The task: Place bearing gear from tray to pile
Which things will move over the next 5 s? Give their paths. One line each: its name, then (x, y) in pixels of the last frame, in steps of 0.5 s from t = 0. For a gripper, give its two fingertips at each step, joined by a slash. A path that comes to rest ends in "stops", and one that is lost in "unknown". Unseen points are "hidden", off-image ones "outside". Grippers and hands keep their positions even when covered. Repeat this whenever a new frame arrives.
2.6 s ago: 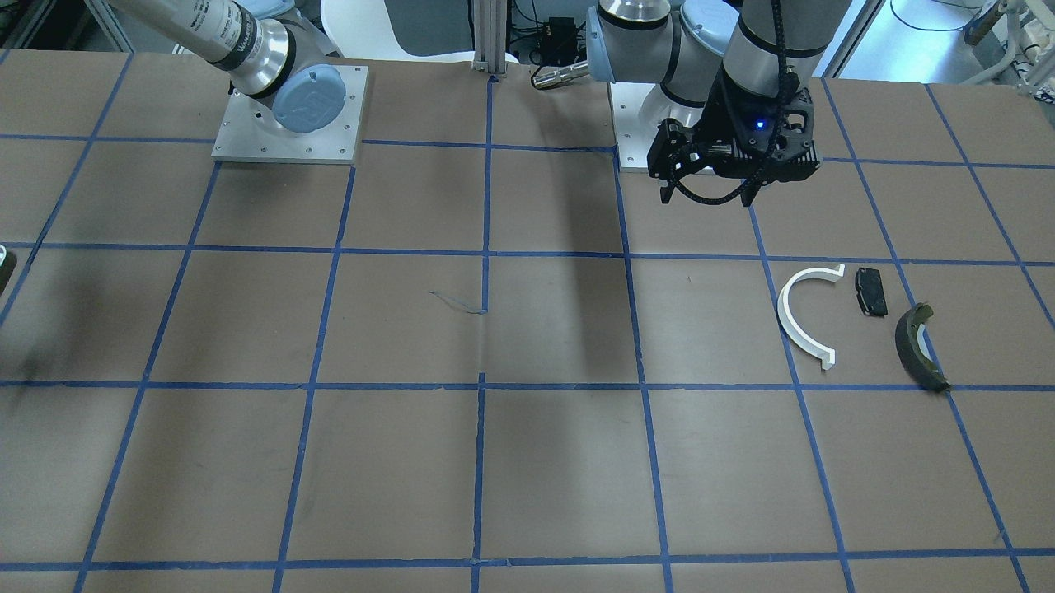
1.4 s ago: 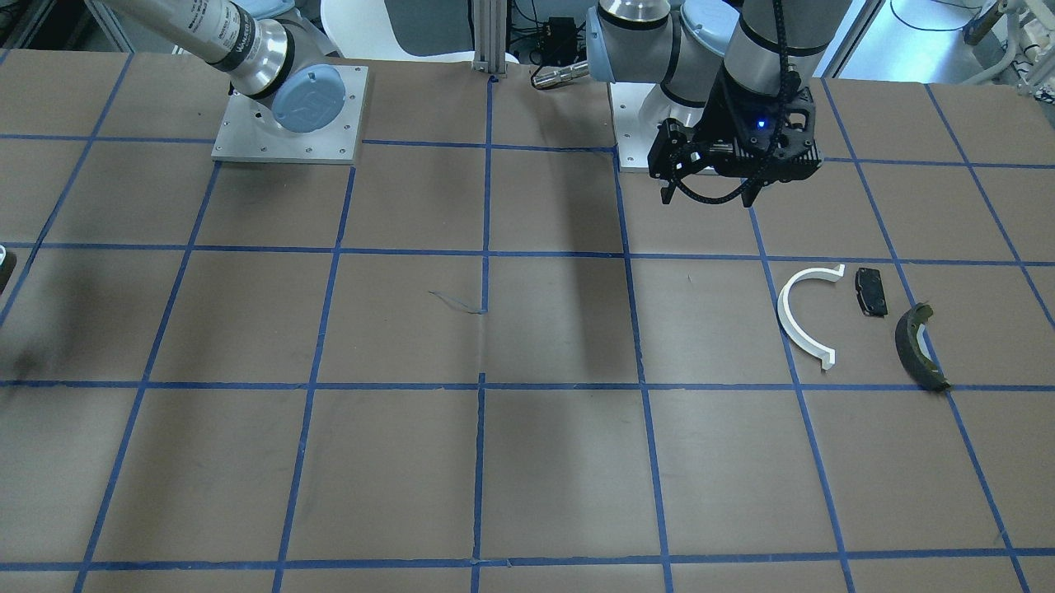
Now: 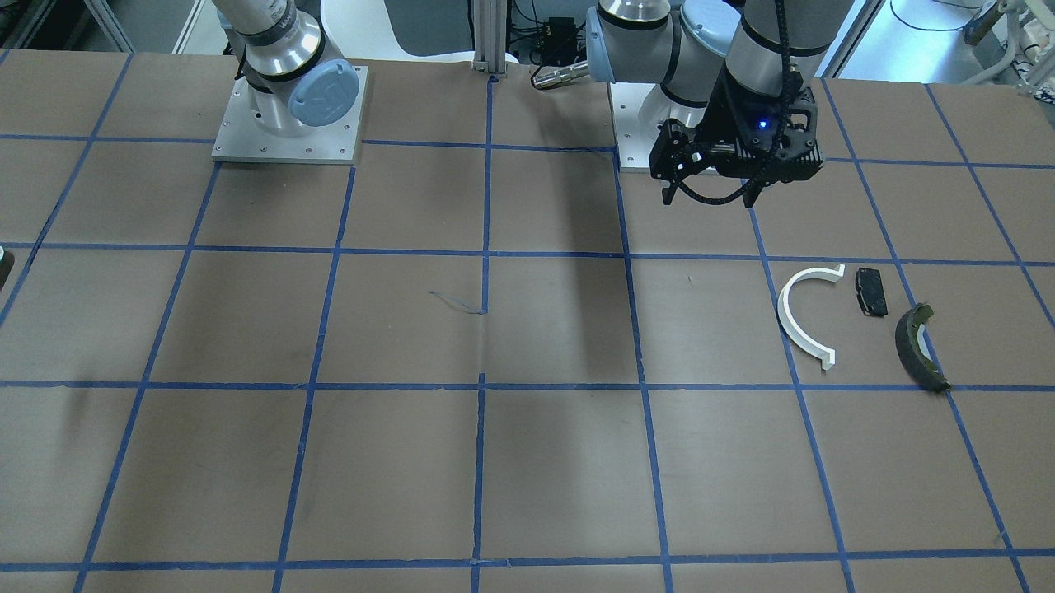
robot's left gripper: (740, 205)/(666, 203) (740, 206)/(667, 203) (748, 209)/(675, 207) (754, 213)/(681, 212) (751, 224)/(679, 223) (750, 258)/(679, 258) (685, 311)/(614, 307) (588, 355)/(524, 345) (542, 371)/(483, 359) (529, 377)/(474, 366) (521, 379)/(476, 370)
robot's right gripper: outside (101, 310)/(81, 318) (310, 350)/(291, 353) (468, 365)/(451, 366) (507, 370)/(478, 369) (482, 365)/(419, 366) (336, 361)/(263, 367) (172, 349)/(91, 362) (14, 316)/outside outside outside

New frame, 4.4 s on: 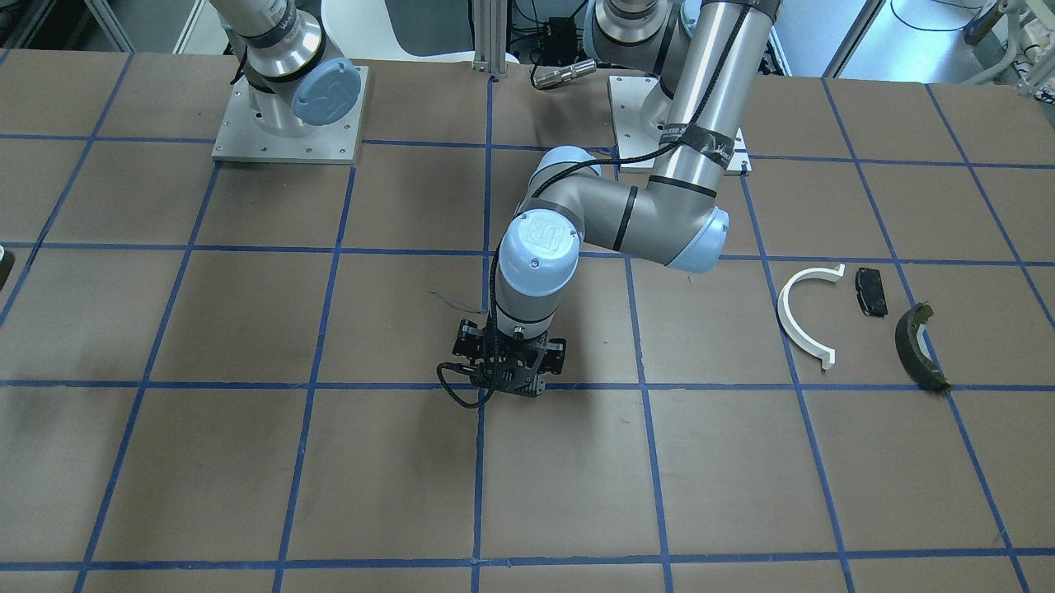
robot's left gripper: (531, 376)/(474, 365) (524, 379)/(474, 369) (519, 381)/(477, 372) (507, 381)/(485, 377) (504, 379)/(489, 376) (550, 389)/(534, 387) (711, 403)/(694, 402) (838, 383)/(821, 382) (876, 356)/(861, 354) (852, 346)/(838, 345) (845, 335)/(832, 333)
robot's right gripper: outside outside outside outside outside outside (38, 339)/(17, 343) (215, 359)/(197, 361) (395, 365)/(378, 365) (470, 354)/(454, 354) (491, 353)/(445, 353)

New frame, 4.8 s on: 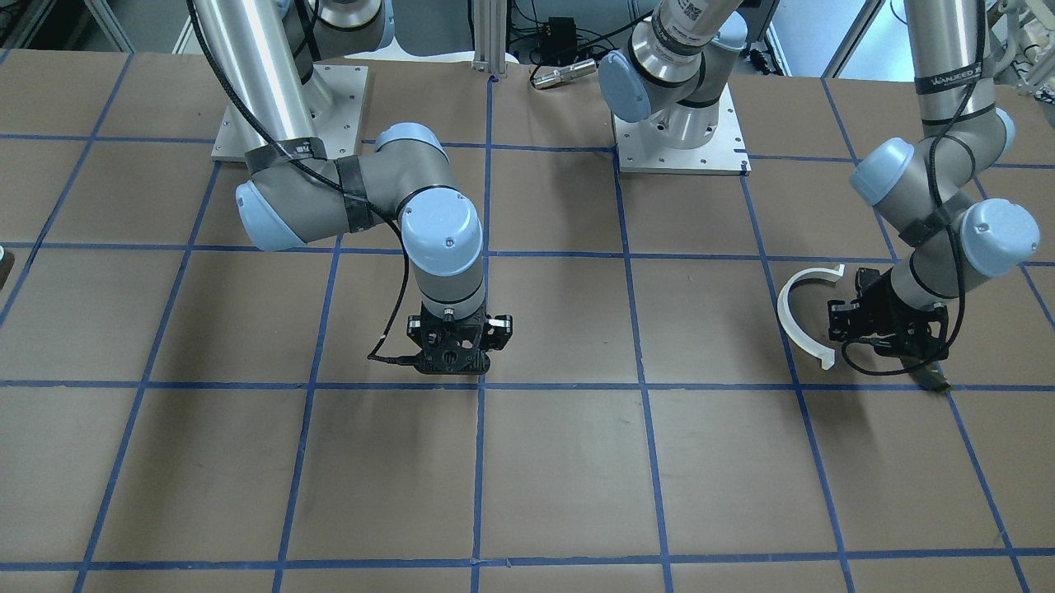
robot's left gripper: (843, 339)/(830, 337) (844, 332)/(831, 330) (877, 332)/(829, 326) (908, 342)/(845, 336) (839, 359)/(770, 358) (691, 359)/(625, 352) (574, 360)/(513, 345) (512, 364)/(455, 345) (495, 373)/(442, 355) (484, 374)/(446, 361) (473, 370)/(458, 365)
robot's right gripper: (480, 354)/(452, 354) (494, 328)/(426, 327) (437, 250)/(355, 243) (376, 216)/(289, 209) (357, 223)/(271, 216) (291, 223)/(203, 213) stops

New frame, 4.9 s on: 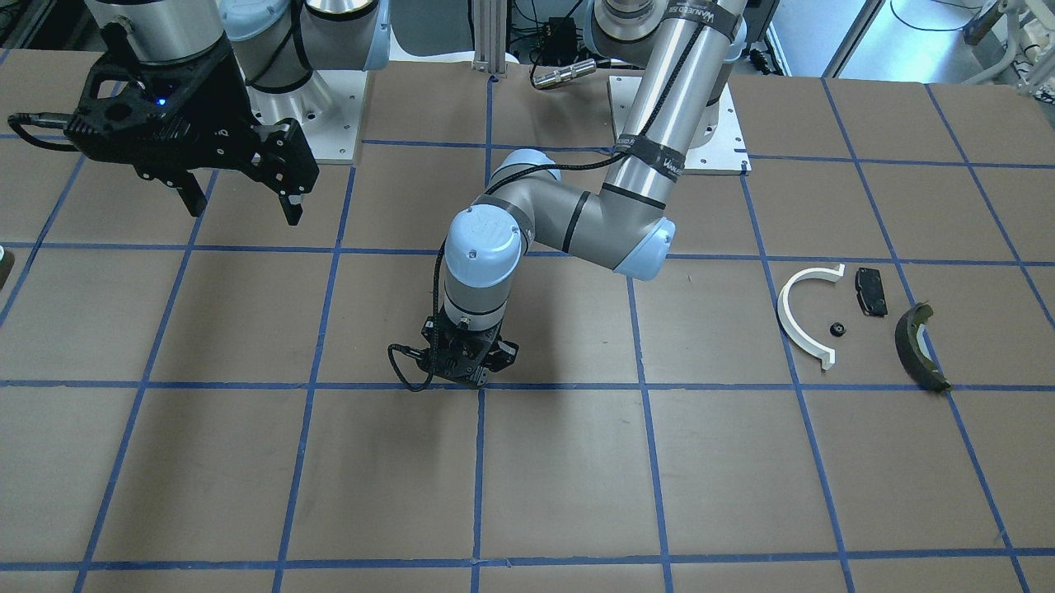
robot's left gripper: (473, 371)/(458, 366) (481, 371)/(466, 366) (565, 390)/(549, 387) (719, 397)/(702, 393) (865, 375)/(847, 371) (909, 359)/(893, 355) (882, 356)/(868, 353) (863, 356)/(849, 352) (863, 353)/(849, 350) (861, 340)/(848, 337) (848, 331)/(834, 327)

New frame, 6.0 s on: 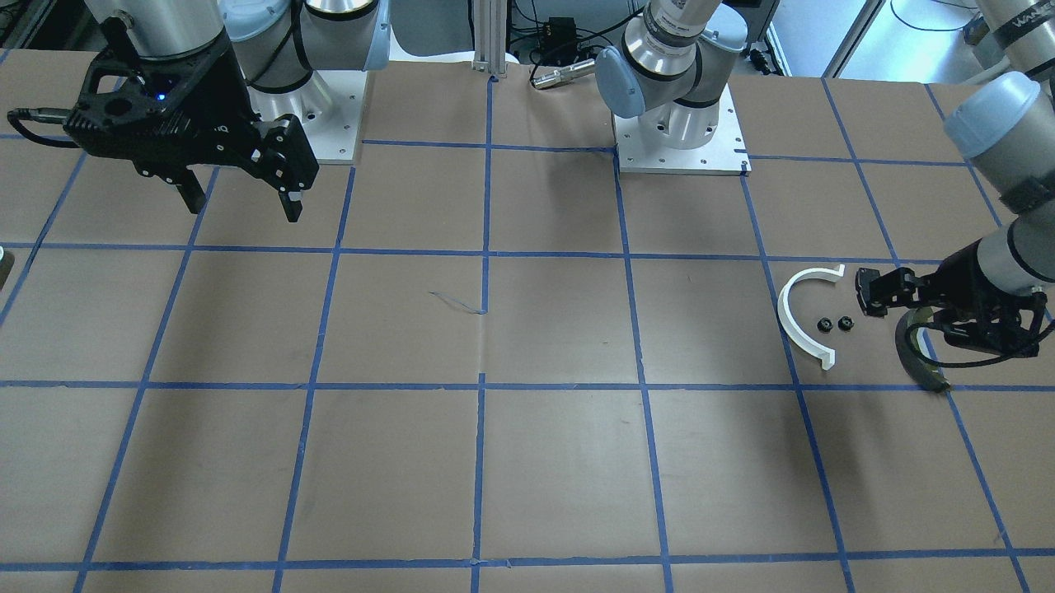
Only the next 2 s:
robot's left gripper: (929, 322)/(868, 310) (867, 301)/(797, 297) (785, 253)/(709, 245) (743, 214)/(665, 204) (733, 207)/(656, 196)

